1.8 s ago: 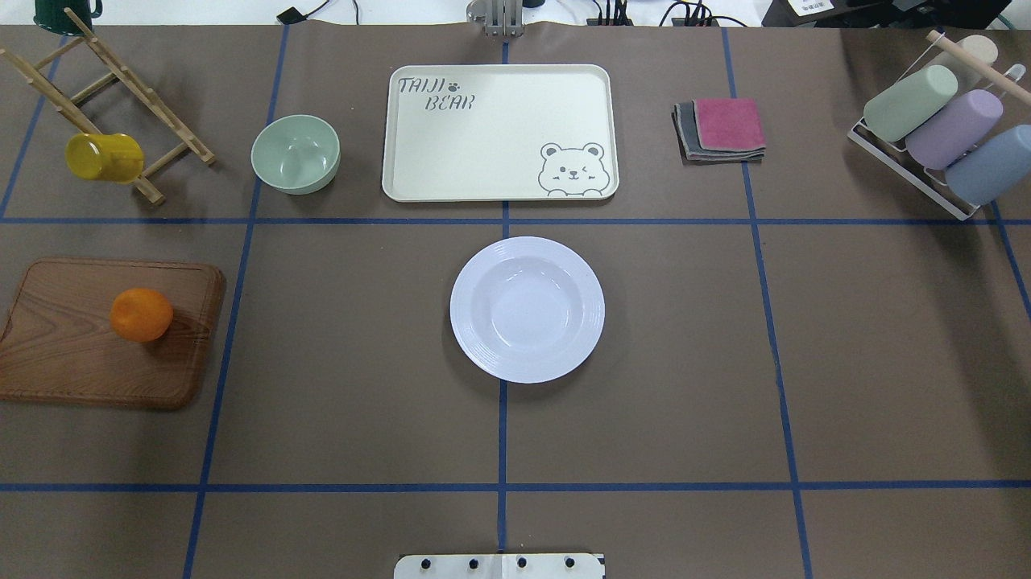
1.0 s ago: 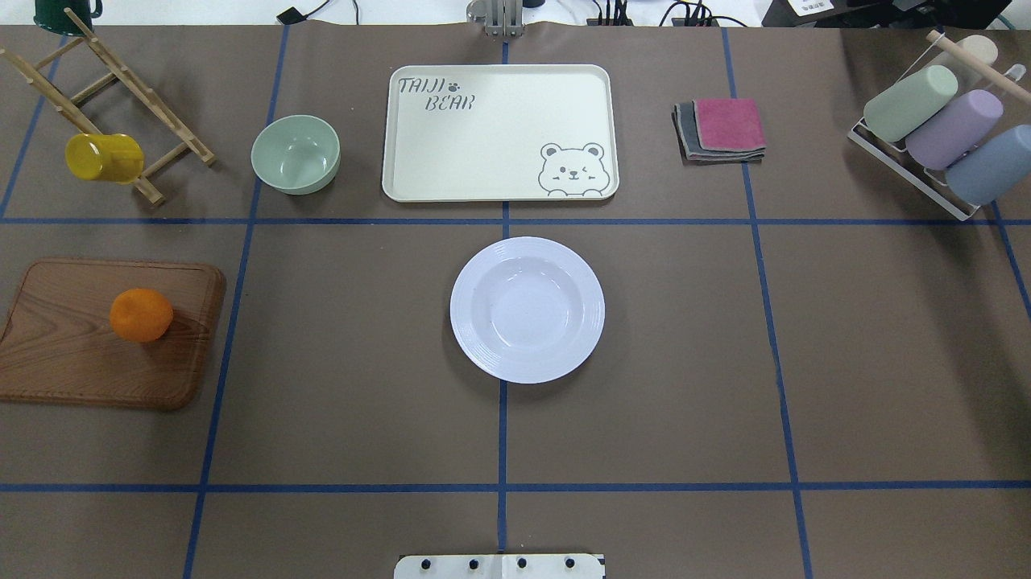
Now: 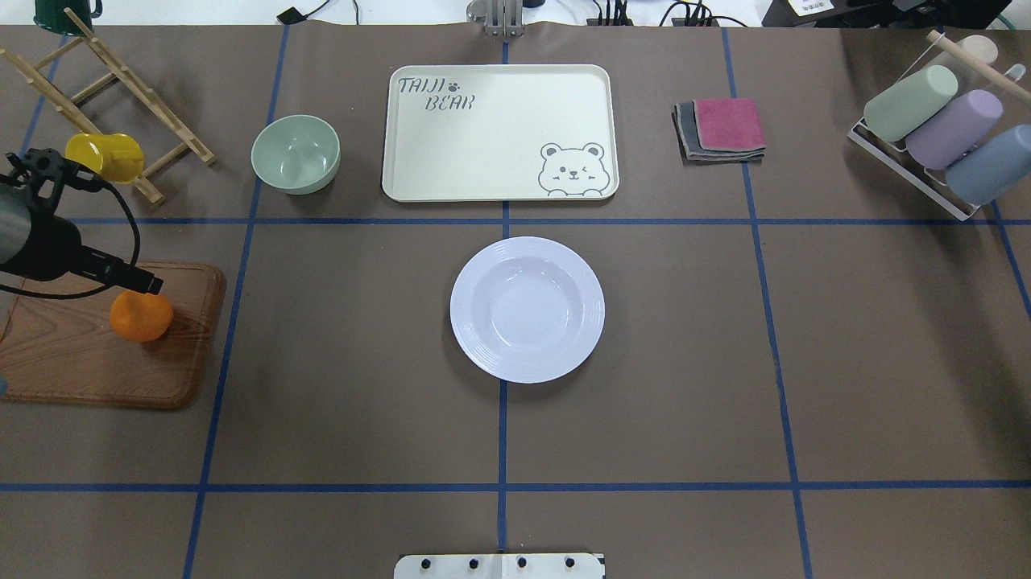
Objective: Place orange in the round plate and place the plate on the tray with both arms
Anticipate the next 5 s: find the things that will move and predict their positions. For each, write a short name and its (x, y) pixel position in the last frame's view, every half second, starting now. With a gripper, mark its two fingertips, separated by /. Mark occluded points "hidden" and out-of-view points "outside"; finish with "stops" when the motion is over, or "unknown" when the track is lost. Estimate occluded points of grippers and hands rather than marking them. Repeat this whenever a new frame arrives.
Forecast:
orange: (140, 315) (143, 315) (144, 315) (162, 312) (289, 293) (423, 280) (523, 307) (541, 310) (547, 301) (539, 302) (547, 305)
robot's left gripper: (113, 275)/(164, 295) (112, 297)/(163, 317) (117, 307)/(166, 327) (137, 307)/(176, 323) (232, 267)/(277, 277) (413, 278)/(463, 281) (503, 308)/(550, 309) (469, 263)/(530, 262) (239, 171)/(300, 186) outside/(42, 168) outside
robot's right gripper: outside outside outside outside outside outside (1023, 185)/outside (924, 166)/(982, 172) (811, 181)/(861, 209) (716, 215)/(754, 258) (633, 306)/(664, 349)

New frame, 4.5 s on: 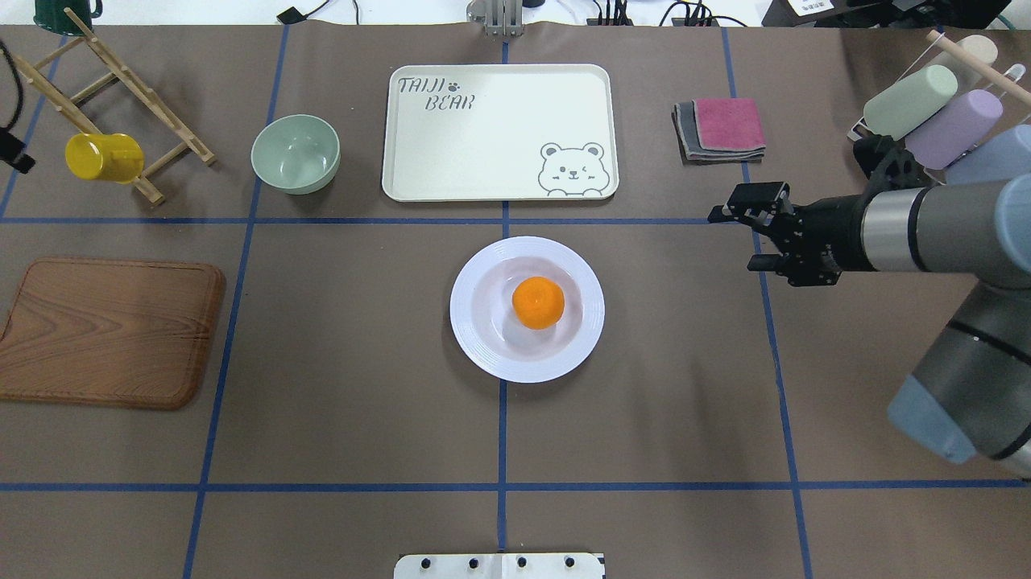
orange: (538, 302) (548, 305) (546, 307) (544, 307) (544, 307) (542, 305) (538, 299) (544, 299) (541, 295) (528, 274) (514, 218)
round white plate: (527, 309) (527, 309) (527, 309) (527, 309) (527, 309) (527, 307) (527, 304) (527, 304) (522, 299) (521, 282) (525, 234)
robot's left gripper: outside/(24, 169) outside outside outside outside outside stops
robot's right gripper: (710, 220)/(748, 263) (629, 312)/(659, 355) (593, 339)/(618, 381) (569, 324)/(594, 364) (560, 315)/(584, 355) (569, 308)/(584, 336) (594, 314)/(625, 352) (580, 322)/(611, 358) (564, 323)/(584, 351) (568, 323)/(572, 329) (573, 286)/(574, 289)

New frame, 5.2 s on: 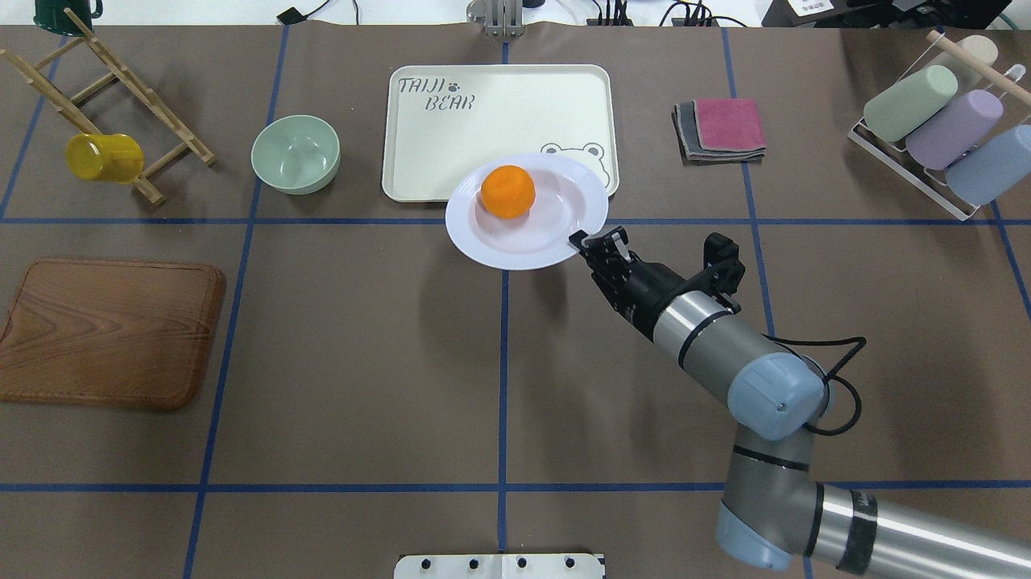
orange: (507, 191) (498, 108) (492, 97) (496, 112) stops
round white plate: (527, 211) (512, 127) (498, 116) (499, 129) stops
robot's right gripper: (574, 240)/(575, 243) (547, 146)/(548, 149) (527, 131)/(531, 143) (539, 150)/(578, 188) (650, 109)/(706, 137) (848, 80)/(913, 89) outside outside outside stops

